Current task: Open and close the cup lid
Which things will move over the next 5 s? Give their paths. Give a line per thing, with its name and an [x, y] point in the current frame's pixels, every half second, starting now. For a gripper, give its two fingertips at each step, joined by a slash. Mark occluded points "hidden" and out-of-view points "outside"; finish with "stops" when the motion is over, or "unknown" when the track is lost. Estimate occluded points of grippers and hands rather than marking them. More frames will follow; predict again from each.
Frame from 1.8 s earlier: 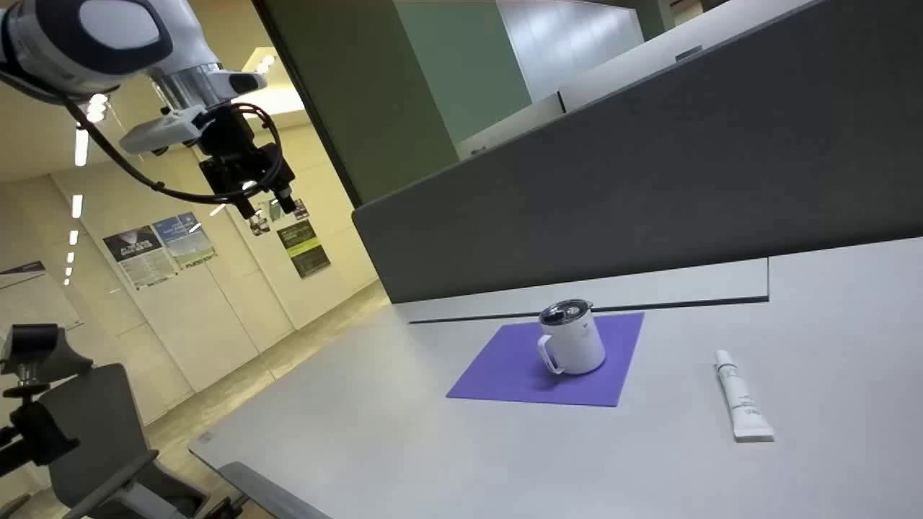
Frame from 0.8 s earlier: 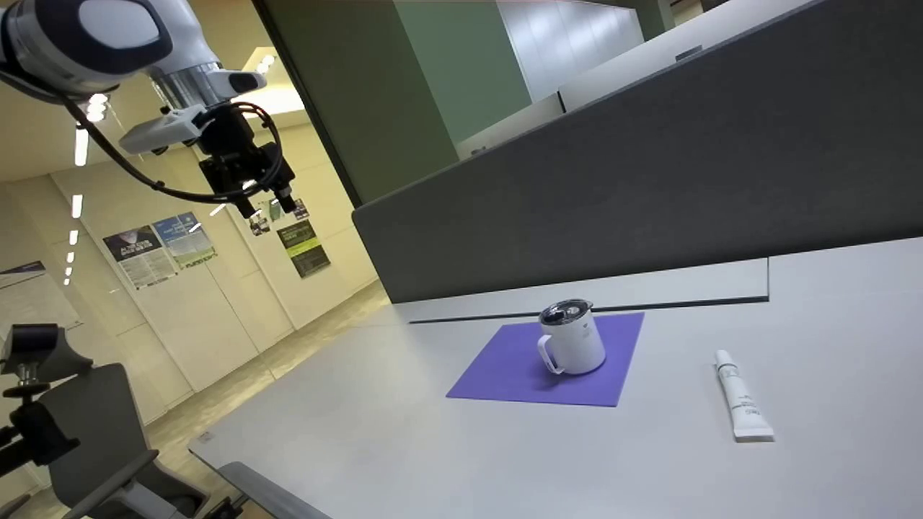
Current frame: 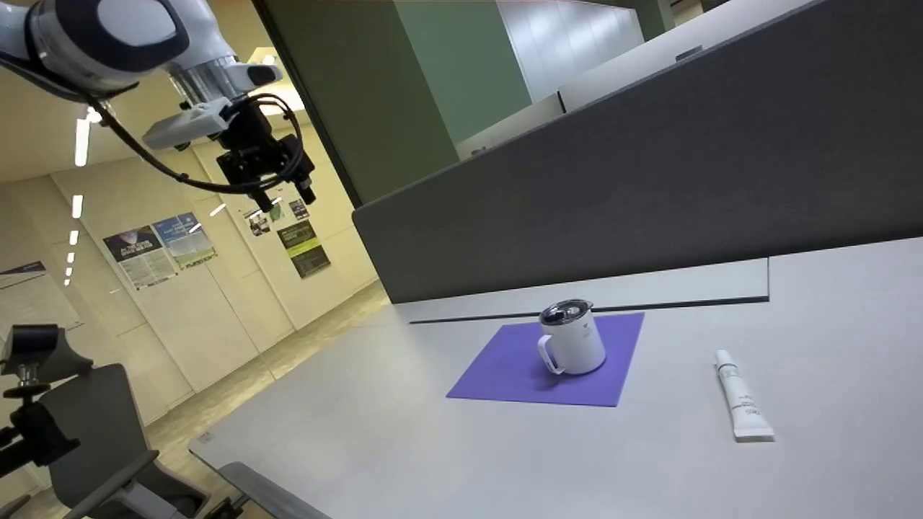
gripper: [312, 200]/[272, 208] [420, 177]/[379, 192] [490, 202]/[470, 211] [493, 204]/[491, 205] [493, 205]/[491, 205] [519, 227]/[519, 227] [546, 256]/[546, 256] [549, 275]/[549, 275] [550, 277]/[549, 277] [557, 295]/[556, 295] [560, 309]/[560, 309]

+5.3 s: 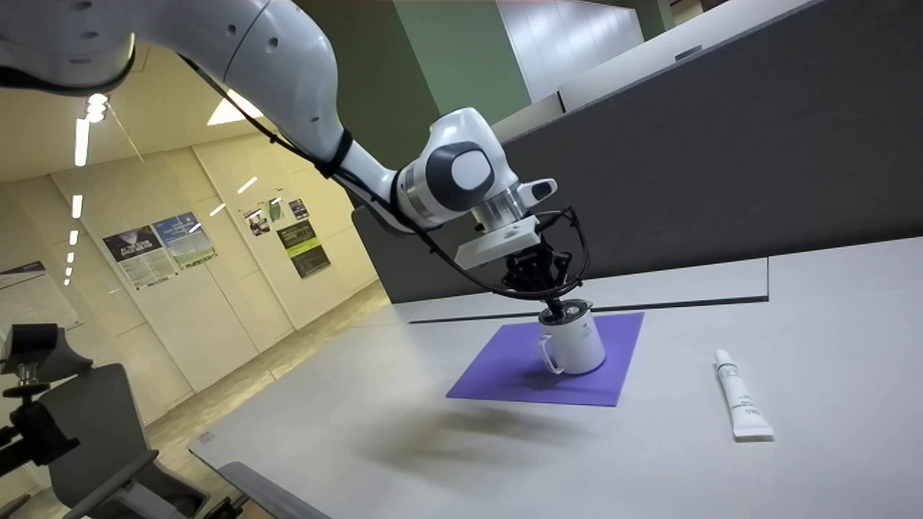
gripper: [560, 310]/[559, 310] [558, 313]/[557, 313] [567, 308]/[567, 308] [560, 311]/[560, 311] [556, 281]/[556, 281] [549, 247]/[549, 247] [565, 271]/[565, 271] [573, 295]/[573, 295] [569, 300]/[568, 300] [565, 310]/[565, 310] [565, 310]/[565, 310]

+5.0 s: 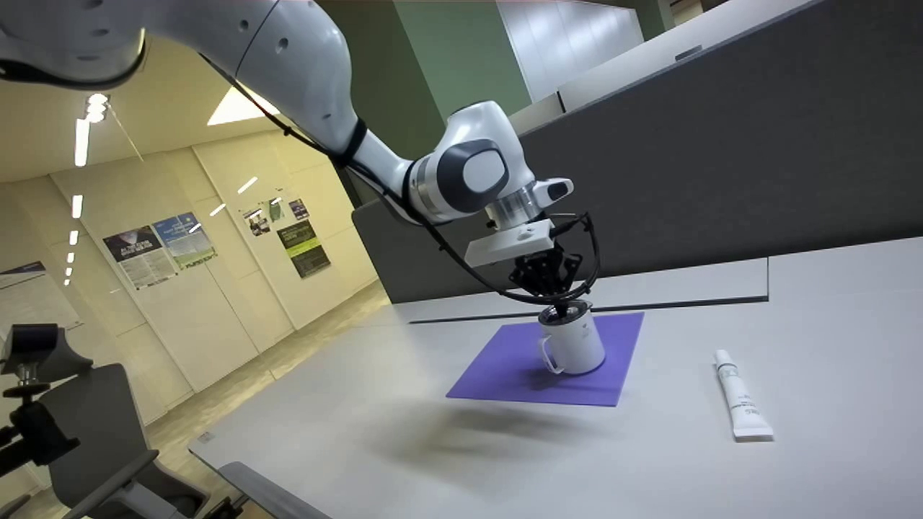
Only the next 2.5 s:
gripper: [565, 310]/[565, 310] [562, 312]/[562, 312] [561, 312]/[561, 312] [565, 297]/[565, 297] [549, 254]/[543, 255] [560, 239]/[526, 247]

